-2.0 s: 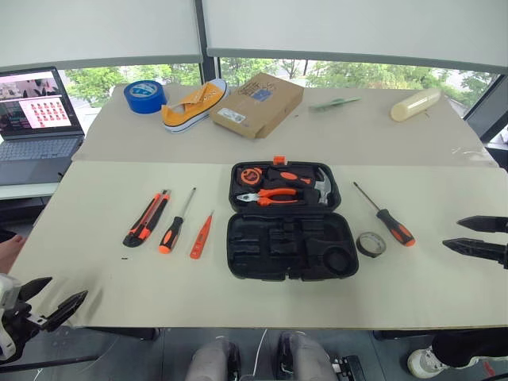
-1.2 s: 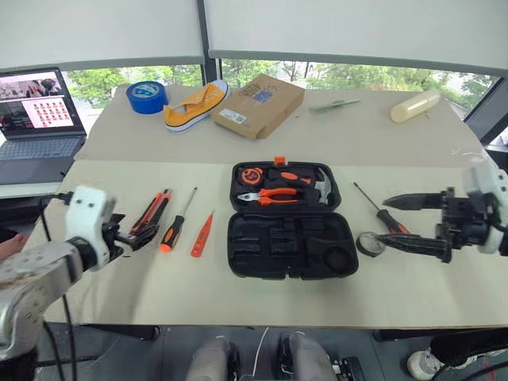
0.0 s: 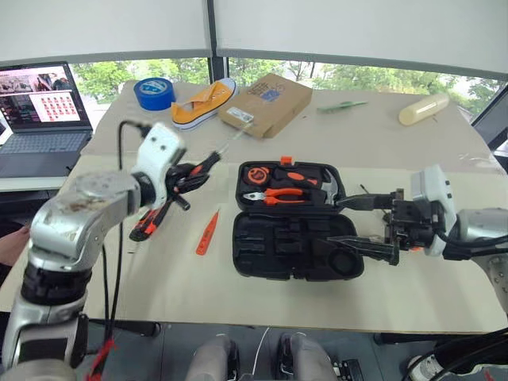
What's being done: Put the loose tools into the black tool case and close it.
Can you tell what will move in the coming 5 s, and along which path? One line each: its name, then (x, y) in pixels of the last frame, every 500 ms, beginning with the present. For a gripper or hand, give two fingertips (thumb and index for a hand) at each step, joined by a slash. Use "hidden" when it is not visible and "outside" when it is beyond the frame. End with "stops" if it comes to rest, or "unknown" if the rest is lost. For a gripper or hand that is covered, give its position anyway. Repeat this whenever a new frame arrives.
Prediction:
black and orange screwdriver: (213, 158) (286, 216) (279, 220) (281, 215) stops
black and orange screwdriver: (395, 223) (393, 221) (396, 222) (396, 222) (396, 222) (395, 222) (392, 218) (392, 213) (366, 200) (304, 225) (306, 225)
left gripper: (198, 167)/(209, 176) (266, 211)/(268, 221) (268, 214)/(268, 224) (274, 208)/(275, 220) (277, 212)/(278, 217) (275, 202)/(275, 216) (257, 189)/(259, 217) (248, 198)/(249, 232) (237, 207)/(238, 247) stops
right gripper: (335, 202)/(326, 239) (382, 217)/(364, 244) (395, 212)/(369, 239) (392, 213)/(367, 239) (385, 217)/(364, 243) (406, 224)/(381, 245) (430, 229)/(404, 243) (415, 223)/(399, 232) (384, 207)/(374, 216) (326, 219)/(323, 235) (326, 215)/(323, 232)
human hand on the left: (27, 226)/(33, 230) (25, 227)/(32, 231) (29, 224)/(36, 227) (29, 223)/(37, 226) (29, 223)/(37, 226) (29, 225)/(36, 228) (24, 229)/(30, 233) (23, 231)/(29, 235) (18, 235)/(24, 240) (27, 226)/(32, 231) (26, 227)/(32, 232)

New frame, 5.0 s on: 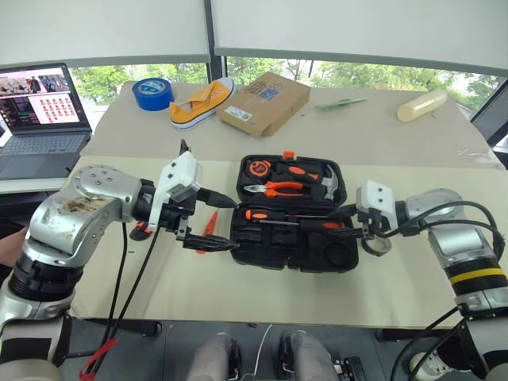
orange voltage tester pen: (208, 233) (208, 233) (206, 233) (208, 233) (212, 230) (208, 230) (206, 224) (271, 212) (271, 229) stops
left gripper: (238, 206)/(239, 245) (239, 200)/(241, 240) (237, 200)/(240, 239) (207, 201)/(217, 234) (181, 211)/(206, 232) (200, 223)/(217, 228) (201, 221)/(211, 226) (263, 209)/(266, 216) (267, 224)/(267, 234) (268, 222)/(270, 233) (277, 213)/(279, 220)
right gripper: (327, 216)/(324, 233) (311, 207)/(307, 230) (297, 220)/(299, 225) (311, 193)/(313, 197) (320, 202)/(315, 231) (320, 197)/(310, 231) (319, 200)/(309, 235) (338, 219)/(326, 252) (340, 219)/(327, 251) (340, 215)/(325, 245) (340, 216)/(325, 245)
human hand on the left: (26, 227)/(32, 232) (25, 228)/(32, 232) (25, 230)/(32, 233) (18, 232)/(24, 237) (32, 223)/(39, 227) (30, 224)/(37, 227) (32, 223)/(39, 227) (31, 223)/(38, 226) (33, 220)/(40, 224) stops

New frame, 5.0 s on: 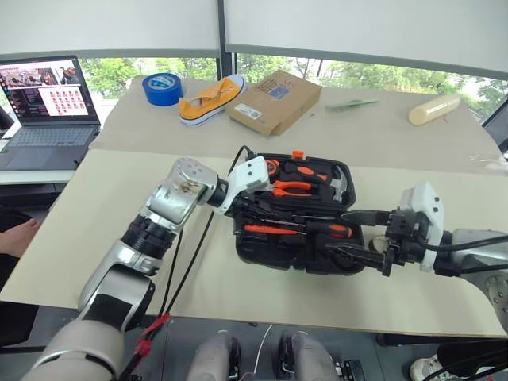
orange and black utility knife: hidden (160, 210) hidden (160, 210) (160, 210) hidden (160, 210) (162, 209) (205, 202) (274, 241) (283, 249)
left gripper: (278, 213)/(279, 219) (272, 229)/(272, 235) (274, 214)/(272, 221) (275, 221)/(275, 226) (269, 213)/(267, 220) (202, 203)/(213, 217) (121, 215)/(148, 227) (153, 211)/(172, 215) (201, 198)/(210, 211) (258, 236)/(261, 250) (271, 237)/(273, 254)
right gripper: (340, 216)/(325, 245) (339, 217)/(325, 245) (337, 219)/(322, 248) (338, 219)/(324, 247) (337, 217)/(323, 245) (326, 207)/(314, 237) (309, 202)/(302, 234) (303, 207)/(297, 242) (320, 213)/(310, 247) (345, 225)/(330, 254) (347, 220)/(331, 250)

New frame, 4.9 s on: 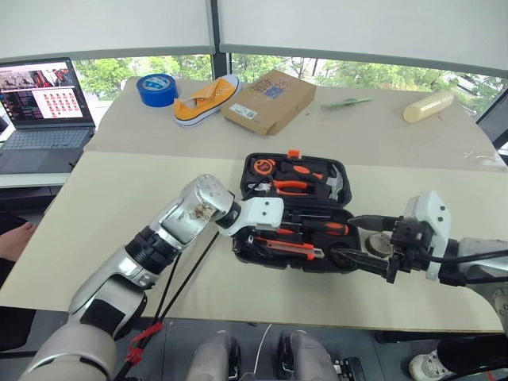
black electrical tape roll: (380, 245) (380, 245) (380, 245) (381, 247) (381, 246) (380, 246) (380, 246) (376, 246) (358, 242) (349, 248) (341, 255)
left gripper: (268, 242)/(271, 256) (284, 215)/(281, 244) (277, 240)/(276, 245) (283, 243)/(282, 248) (276, 221)/(275, 235) (266, 200)/(265, 226) (260, 202)/(260, 244) (259, 202)/(257, 245) (258, 204)/(255, 247) (252, 201)/(252, 242) (246, 198)/(248, 237)
right gripper: (347, 221)/(331, 250) (346, 219)/(329, 248) (346, 217)/(329, 244) (347, 225)/(329, 252) (366, 233)/(347, 260) (388, 242)/(367, 268) (386, 241)/(366, 265) (371, 244)/(362, 252) (356, 240)/(347, 248) (356, 232)/(344, 252) (356, 225)/(341, 256)

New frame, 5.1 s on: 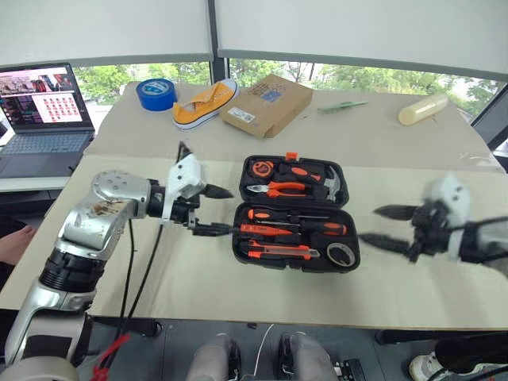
black and orange screwdriver: (281, 215) (281, 215) (283, 233) (280, 249) (280, 249) (279, 236) (277, 220) (275, 203) (276, 211) (266, 227) hidden
black and orange screwdriver: (307, 226) (307, 226) (310, 244) (309, 260) (309, 260) (306, 247) (303, 229) (300, 212) (302, 220) (291, 241) hidden
orange voltage tester pen: (266, 230) (266, 230) (268, 251) (265, 269) (265, 269) (264, 255) (263, 236) (261, 218) (262, 227) (246, 241) hidden
orange and black utility knife: (279, 252) (279, 252) (282, 274) (281, 294) (281, 294) (279, 278) (277, 258) (275, 238) (276, 248) (256, 264) hidden
black electrical tape roll: (341, 255) (341, 255) (347, 275) (348, 293) (348, 293) (344, 277) (339, 257) (334, 237) (337, 245) (318, 275) hidden
black plastic tool case: (294, 214) (294, 214) (297, 232) (295, 248) (295, 248) (293, 231) (291, 210) (289, 188) (291, 194) (282, 223) (280, 248)
left gripper: (234, 195)/(237, 229) (232, 217)/(232, 221) (231, 245)/(231, 249) (225, 257)/(226, 266) (234, 197)/(234, 203) (244, 182)/(245, 188) (239, 165)/(239, 171) (234, 148)/(233, 155) (231, 156)/(232, 163) (205, 193)/(225, 207) (164, 220)/(187, 240)
right gripper: (373, 211)/(359, 237) (356, 225)/(355, 228) (360, 240)/(360, 244) (371, 254)/(367, 260) (368, 194)/(346, 202) (352, 181)/(335, 187) (346, 165)/(337, 170) (341, 148)/(340, 154) (348, 155)/(346, 160) (363, 192)/(346, 208) (376, 306)/(371, 339)

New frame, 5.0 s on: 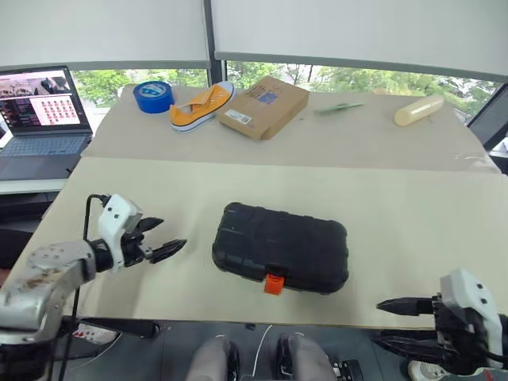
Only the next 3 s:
black plastic tool case: (280, 248) (287, 249) (288, 247) (289, 243) (291, 240) (283, 234) (281, 233)
left gripper: (164, 220)/(187, 240) (222, 192)/(228, 204) (252, 199)/(253, 205) (275, 217)/(274, 223) (294, 232)/(291, 238) (293, 227)/(291, 233) (292, 223)/(289, 232)
right gripper: (376, 306)/(371, 339) (345, 308)/(344, 316) (330, 300)/(329, 303) (319, 288)/(319, 292) (306, 278)/(306, 281) (308, 259)/(308, 262) (318, 251)/(315, 259)

